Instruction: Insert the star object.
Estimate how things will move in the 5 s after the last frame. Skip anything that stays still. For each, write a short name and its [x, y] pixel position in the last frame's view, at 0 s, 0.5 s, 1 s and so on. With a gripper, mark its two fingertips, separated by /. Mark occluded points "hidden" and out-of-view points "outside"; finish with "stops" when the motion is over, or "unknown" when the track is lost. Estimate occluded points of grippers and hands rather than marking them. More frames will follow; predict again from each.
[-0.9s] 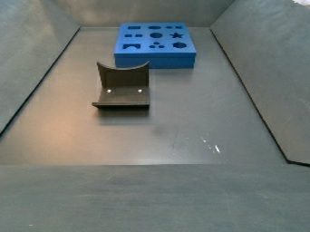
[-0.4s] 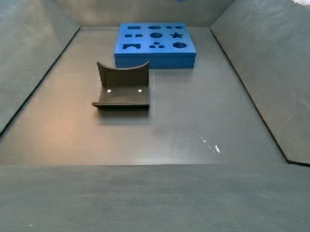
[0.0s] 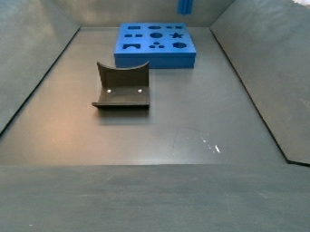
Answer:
blue star-shaped peg: [185, 6] [188, 10] [187, 13] [180, 17] [179, 19] [180, 19] [180, 18] [179, 19] [181, 22] [181, 26] [180, 28]
robot gripper: outside outside outside [169, 4]/[187, 4] [171, 4]/[189, 4] [173, 3]/[190, 5] [175, 2]/[189, 6] [175, 2]/[189, 7] [177, 6]/[190, 11] [177, 10]/[190, 16] [176, 14]/[189, 19]

